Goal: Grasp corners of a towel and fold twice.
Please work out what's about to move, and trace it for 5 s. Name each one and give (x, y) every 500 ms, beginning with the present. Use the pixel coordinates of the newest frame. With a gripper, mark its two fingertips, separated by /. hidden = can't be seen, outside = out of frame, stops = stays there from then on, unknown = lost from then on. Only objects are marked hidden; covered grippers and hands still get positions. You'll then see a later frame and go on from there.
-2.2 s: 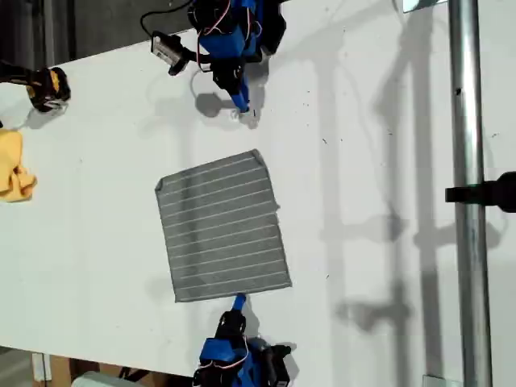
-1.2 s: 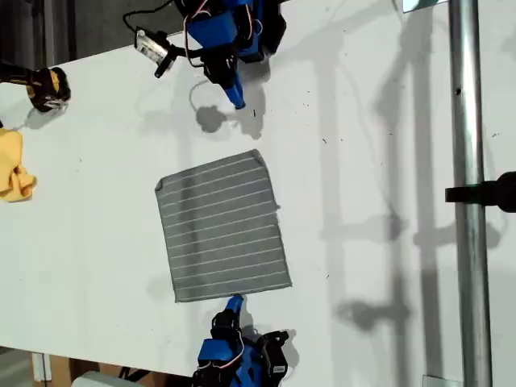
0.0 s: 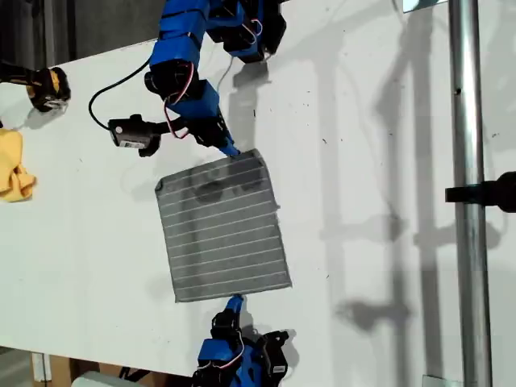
robot's left gripper: (245, 296)/(244, 296) (245, 296)/(244, 296) (244, 296)/(244, 296) (244, 296)/(244, 296) (244, 296)/(244, 296) (244, 296)/(244, 296) (244, 296)/(244, 296) (237, 301)/(237, 301) (238, 284)/(238, 284) (264, 275)/(263, 275) (266, 285)/(249, 264)
robot's right gripper: (232, 146)/(223, 151) (234, 150)/(210, 161) (244, 158)/(223, 168) (253, 151)/(233, 161) (251, 150)/(233, 158) (251, 153)/(242, 157) (250, 156)/(249, 157) stops

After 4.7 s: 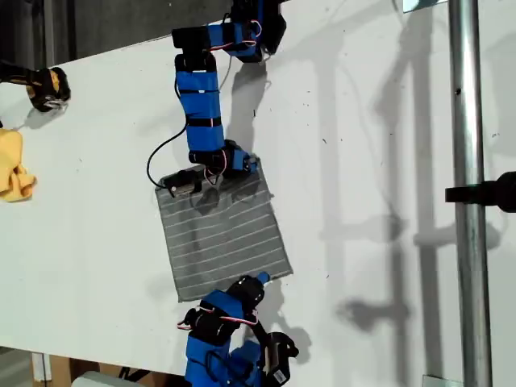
gray striped towel: (221, 227) (221, 227) (221, 227) (220, 227) (221, 226) (222, 221) (213, 218) (207, 220) (193, 222) (194, 222) (197, 223)
robot's left gripper: (267, 282)/(263, 278) (268, 285)/(252, 262) (277, 281)/(263, 263) (272, 286)/(264, 278) (271, 283)/(271, 283) (273, 273)/(272, 272) (245, 269)/(244, 269) (208, 276)/(208, 275) (190, 281)/(189, 280) (189, 284)/(188, 284) (207, 283)/(207, 283)
robot's right gripper: (251, 157)/(251, 158) (251, 157)/(251, 158) (251, 157)/(251, 157) (252, 157)/(252, 157) (251, 158)/(250, 158) (249, 157)/(248, 157) (221, 163)/(221, 163) (184, 169)/(184, 169) (158, 178)/(158, 178) (157, 179)/(157, 179) (185, 170)/(185, 170)

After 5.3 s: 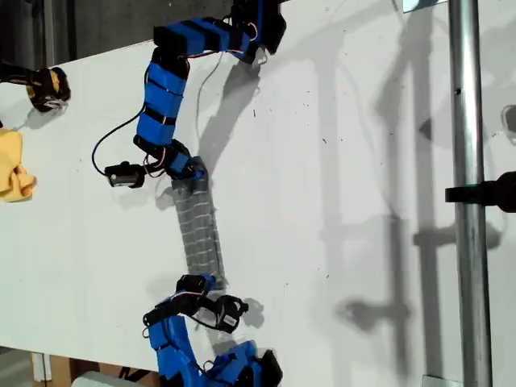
gray striped towel: (199, 223) (200, 220) (202, 214) (202, 214) (202, 214) (202, 214) (202, 214) (202, 214) (202, 203) (202, 190) (204, 182)
robot's left gripper: (218, 286)/(218, 286) (222, 292)/(214, 289) (203, 302)/(181, 296) (215, 302)/(195, 299) (241, 285)/(229, 283) (243, 285)/(233, 283) stops
robot's right gripper: (199, 165)/(198, 165) (202, 155)/(196, 158) (178, 147)/(159, 153) (176, 110)/(153, 110) (211, 98)/(190, 94) (194, 114)/(172, 110) (180, 140)/(158, 141) (191, 162)/(171, 168) (193, 169)/(192, 169) (189, 142)/(189, 143) (200, 111)/(199, 111)

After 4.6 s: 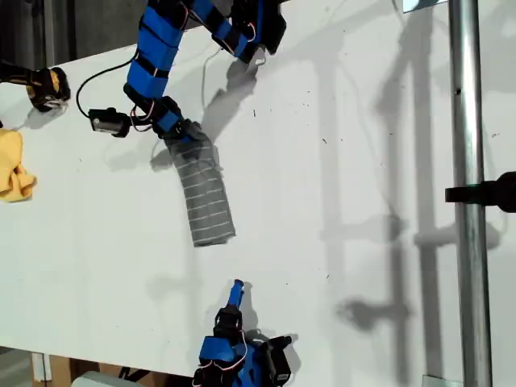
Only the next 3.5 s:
gray striped towel: (202, 184) (205, 182) (208, 181) (210, 187) (210, 190) (209, 193) stops
robot's left gripper: (246, 288)/(236, 285) (246, 288)/(236, 285) (246, 288)/(235, 285) (246, 288)/(235, 285) (246, 288)/(235, 285) (246, 288)/(235, 285) (251, 292)/(243, 291) (252, 296)/(245, 293)
robot's right gripper: (187, 136)/(186, 136) (201, 110)/(201, 110) (179, 157)/(179, 157) (194, 179)/(193, 179) (202, 190)/(201, 190) (169, 207)/(150, 210) (192, 129)/(192, 129) (234, 102)/(233, 102)

